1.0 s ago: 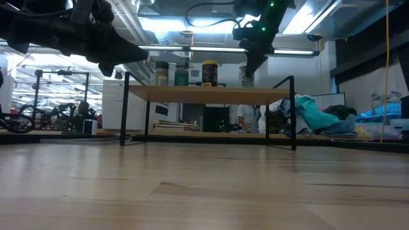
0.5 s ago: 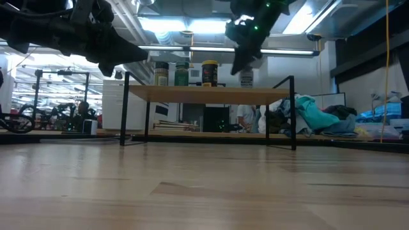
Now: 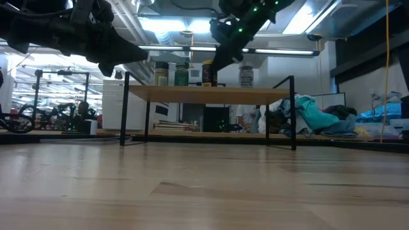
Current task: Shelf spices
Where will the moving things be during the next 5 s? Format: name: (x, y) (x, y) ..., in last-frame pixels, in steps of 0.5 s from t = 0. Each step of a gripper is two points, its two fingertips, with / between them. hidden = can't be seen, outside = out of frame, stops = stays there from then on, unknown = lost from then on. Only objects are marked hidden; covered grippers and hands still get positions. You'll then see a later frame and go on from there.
robot's left gripper: (147, 55)/(147, 55) (147, 56)/(147, 56) (147, 56)/(147, 56) (147, 56)/(147, 56) (147, 56)/(147, 56) (147, 56)/(147, 56) (146, 55)/(146, 55) (144, 65)/(144, 65) (148, 64)/(148, 64) (154, 60)/(154, 60) (151, 70)/(151, 70)
robot's right gripper: (213, 72)/(213, 72) (200, 83)/(200, 83) (203, 83)/(203, 83) (208, 84)/(208, 84) (212, 85)/(212, 85) (206, 83)/(206, 83) (178, 11)/(178, 11) outside outside outside (307, 21)/(307, 21)

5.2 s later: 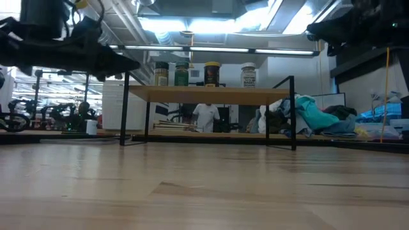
robot's left gripper: (141, 65)/(141, 65) (133, 73)/(133, 73) (125, 67)/(125, 67) (115, 63)/(115, 63) stops
robot's right gripper: (307, 30)/(307, 30) (325, 29)/(325, 29) (324, 40)/(324, 40) (324, 41)/(324, 41) (321, 58)/(321, 58) (323, 62)/(323, 63) (321, 63)/(321, 63) (318, 64)/(318, 64) stops

